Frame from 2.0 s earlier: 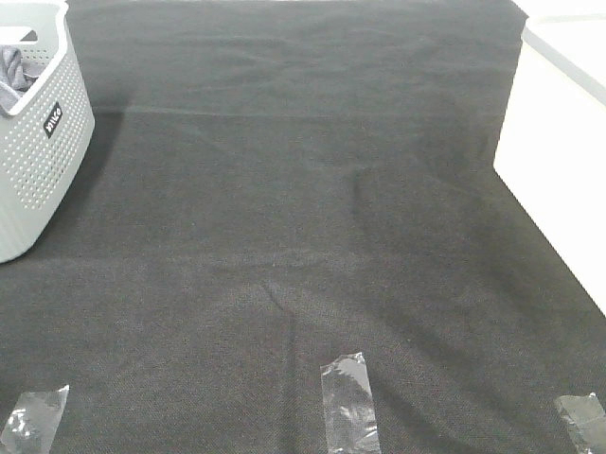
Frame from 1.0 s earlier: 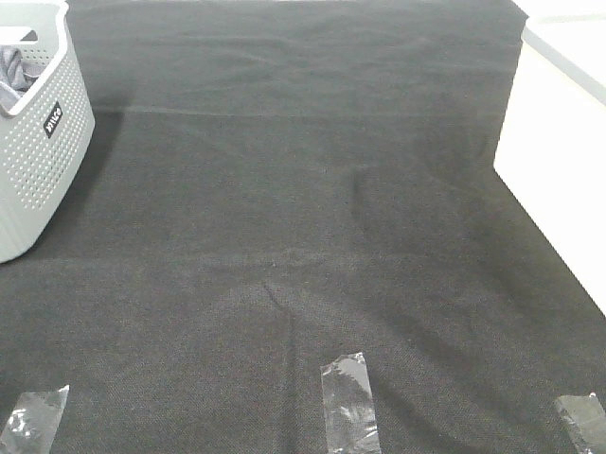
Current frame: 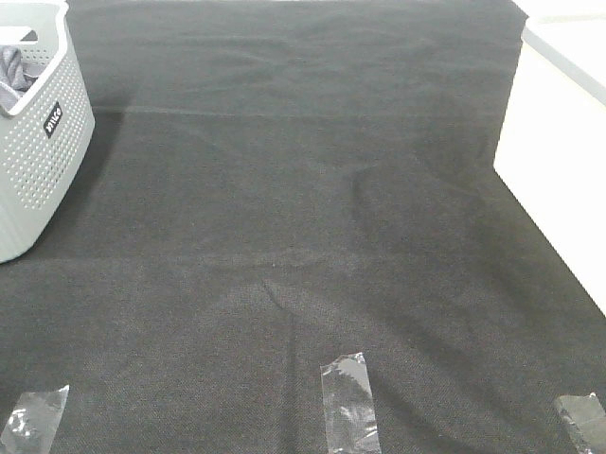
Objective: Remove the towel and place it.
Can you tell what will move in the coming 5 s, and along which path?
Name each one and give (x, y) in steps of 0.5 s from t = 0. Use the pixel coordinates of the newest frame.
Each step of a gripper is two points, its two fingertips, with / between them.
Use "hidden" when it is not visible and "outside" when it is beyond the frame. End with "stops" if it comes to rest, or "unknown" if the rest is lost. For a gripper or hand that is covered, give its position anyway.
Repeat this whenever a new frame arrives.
grey towel: (9, 78) (9, 78) (9, 78) (9, 78) (9, 78) (9, 78) (9, 78) (9, 78) (9, 75) (9, 69) (48, 62)

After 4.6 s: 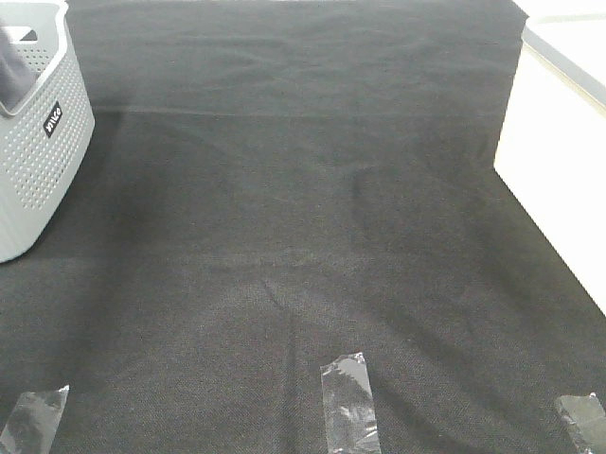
grey towel: (9, 68) (58, 62) (102, 62) (118, 64) (122, 63) (119, 61) (119, 62) (148, 58) (144, 42) (322, 100) (332, 89)
right gripper: outside outside (436, 180)/(483, 125) (323, 155)/(359, 106) (234, 147)/(272, 104) (172, 150)/(210, 112) (168, 145)/(184, 128) (216, 99)/(222, 91) outside outside outside

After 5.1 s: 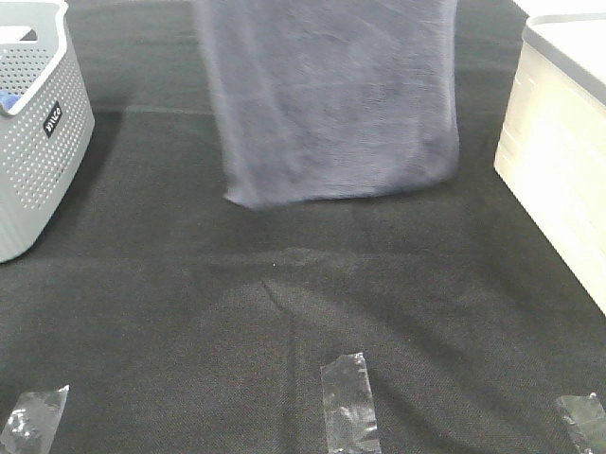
grey towel: (331, 87) (279, 78) (276, 66) (285, 60) (294, 62) (284, 68) (293, 70) (285, 70) (278, 70) (270, 68) (265, 87)

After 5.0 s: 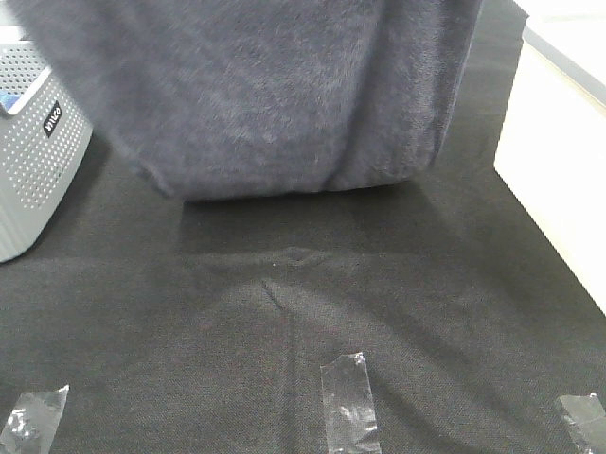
grey towel: (265, 87) (265, 101) (290, 203) (298, 292) (302, 325) stops

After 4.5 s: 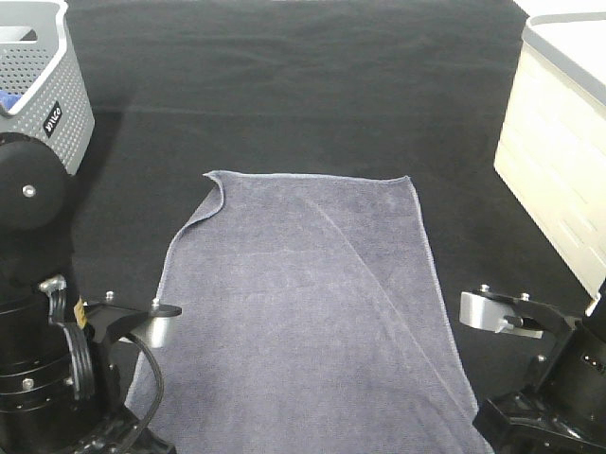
left gripper: outside outside outside outside (133, 210)/(51, 212) (178, 194)/(108, 196) (216, 186)/(153, 193) (225, 194)/(170, 203) (226, 194)/(172, 203) (232, 187)/(185, 198) (240, 180)/(200, 191)
right gripper: outside outside outside outside (407, 219)/(472, 226) (400, 180)/(456, 193) (401, 178)/(454, 193) (390, 187)/(438, 201) (388, 185)/(437, 199) (387, 181)/(431, 193) (387, 177)/(425, 187)

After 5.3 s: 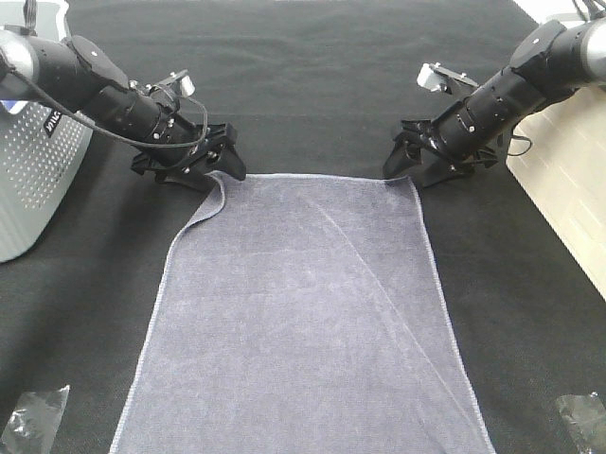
left gripper: (242, 178)/(206, 189) (232, 180)/(209, 188) (221, 183)/(212, 187) (213, 182)/(206, 186) (205, 180)/(198, 183) (197, 178)/(191, 182) stops
right gripper: (386, 176)/(422, 185) (393, 179)/(420, 185) (400, 181)/(417, 184) (404, 182)/(416, 184) (408, 182)/(416, 184) (411, 181)/(415, 184) (403, 178)/(413, 183) (394, 178)/(424, 184) (398, 171)/(432, 176) (392, 187)/(421, 193) (382, 182)/(409, 187)

